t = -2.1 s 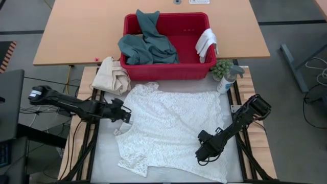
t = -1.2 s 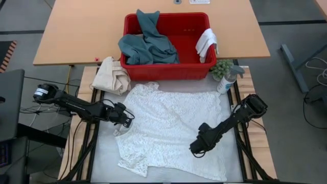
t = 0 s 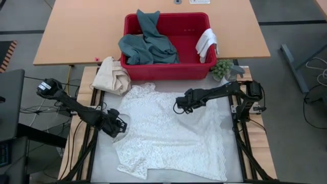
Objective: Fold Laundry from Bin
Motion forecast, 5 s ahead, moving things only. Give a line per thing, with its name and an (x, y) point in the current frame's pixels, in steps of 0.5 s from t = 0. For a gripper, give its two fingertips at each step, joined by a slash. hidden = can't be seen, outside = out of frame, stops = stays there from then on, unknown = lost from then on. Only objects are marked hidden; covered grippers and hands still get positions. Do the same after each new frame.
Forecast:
robot's left gripper: (117, 125)/(117, 125) (120, 125)/(120, 125) (135, 108)/(135, 108) (143, 104)/(143, 104) (143, 105)/(143, 105) (144, 100)/(144, 100) (144, 92)/(145, 92) (135, 98)/(138, 100) (128, 93)/(132, 95) (148, 89)/(151, 93) (150, 84)/(152, 89)
robot's right gripper: (196, 101)/(198, 99) (193, 97)/(195, 95) (194, 101)/(196, 99) (200, 102)/(201, 100) (204, 101)/(206, 99) (205, 98)/(206, 96) (201, 93)/(203, 91) (189, 96)/(192, 89) (188, 90)/(189, 83) (198, 88)/(198, 81) (201, 89)/(200, 81)

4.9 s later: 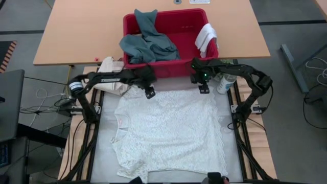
red plastic bin: (169, 43) (170, 42) (170, 42) (170, 42) (168, 38) stops
teal garment: (149, 42) (149, 40) (149, 40) (149, 40) (150, 33) stops
robot's left gripper: (150, 84)/(153, 89) (149, 85)/(150, 90) (148, 89)/(148, 94) (147, 85)/(147, 91) (147, 68)/(149, 73) (146, 84)/(146, 88) (145, 85)/(144, 90) (145, 89)/(145, 93) (144, 91)/(144, 92) (142, 88)/(142, 88) (143, 87)/(143, 87)
robot's right gripper: (200, 89)/(200, 81) (200, 90)/(199, 83) (199, 92)/(197, 84) (201, 91)/(199, 83) (201, 87)/(199, 80) (201, 90)/(199, 83) (200, 91)/(198, 84) (203, 95)/(201, 88) (203, 93)/(203, 92) (204, 88)/(204, 88) (203, 87)/(203, 87)

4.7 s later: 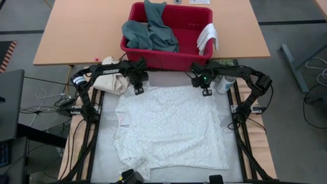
white lace shirt: (169, 128) (169, 127) (169, 129) (169, 132) (169, 135) (169, 138) stops
robot's left gripper: (141, 87)/(141, 87) (145, 86)/(145, 86) (145, 91)/(145, 91) (139, 95)/(139, 95) (139, 104)/(139, 104) (138, 112)/(138, 112) (137, 116)/(137, 116) (138, 117)/(138, 117) (138, 118)/(138, 118) (137, 120)/(137, 120) (135, 125)/(135, 130)
robot's right gripper: (204, 87)/(204, 87) (201, 87)/(201, 86) (206, 91)/(206, 91) (205, 96)/(205, 96) (208, 105)/(208, 105) (208, 113)/(208, 112) (208, 116)/(208, 115) (207, 117)/(207, 116) (207, 118)/(207, 118) (208, 120)/(208, 118) (208, 124)/(207, 118)

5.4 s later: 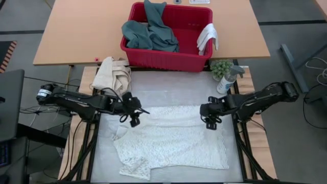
robot's left gripper: (142, 107)/(143, 112) (148, 119)/(148, 123) (145, 131)/(144, 134) (146, 130)/(146, 133) (146, 129)/(146, 132) (148, 125)/(148, 128) (147, 126)/(147, 129) (136, 118)/(137, 121) (126, 121)/(126, 125) (127, 120)/(128, 125) (132, 124)/(132, 124)
robot's right gripper: (204, 119)/(204, 113) (203, 120)/(204, 114) (206, 131)/(205, 124) (203, 115)/(203, 110) (206, 128)/(205, 123) (210, 135)/(208, 130) (209, 135)/(207, 130) (208, 135)/(206, 130) (196, 134)/(195, 126) (177, 119)/(178, 110) (160, 120)/(162, 111)

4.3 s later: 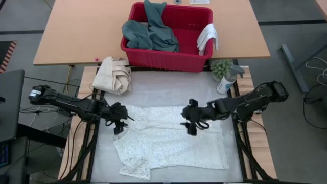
robot's left gripper: (127, 119)/(128, 125) (131, 123)/(131, 123) (131, 121)/(131, 121) (128, 115)/(130, 119) (126, 118)/(129, 122) (125, 118)/(129, 122) (125, 118)/(129, 122) (122, 119)/(125, 124) (123, 117)/(126, 122) (124, 117)/(127, 122) (127, 121)/(129, 124)
robot's right gripper: (179, 123)/(180, 114) (171, 118)/(173, 109) (147, 123)/(149, 115) (142, 124)/(144, 116) (144, 122)/(147, 115) (144, 122)/(147, 114) (144, 121)/(147, 114) (144, 121)/(148, 114) (144, 120)/(148, 113) (144, 123)/(148, 116) (145, 123)/(148, 119)

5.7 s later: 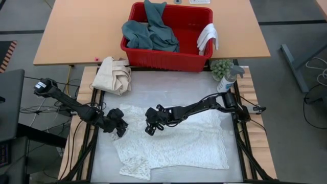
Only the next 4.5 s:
robot's left gripper: (128, 125)/(128, 125) (127, 124)/(127, 124) (127, 124)/(127, 124) (127, 124)/(127, 124) (128, 123)/(128, 123) (128, 123)/(128, 123) (128, 123)/(128, 123) (129, 123)/(129, 123) (125, 117)/(125, 117) (126, 112)/(126, 112)
robot's right gripper: (146, 120)/(146, 120) (144, 122)/(148, 118) (144, 123)/(149, 119) (144, 123)/(147, 119) (146, 121)/(146, 121) (146, 123)/(151, 120) (146, 122)/(148, 121) (146, 117)/(146, 117) (149, 116)/(149, 116) (150, 113)/(150, 113)

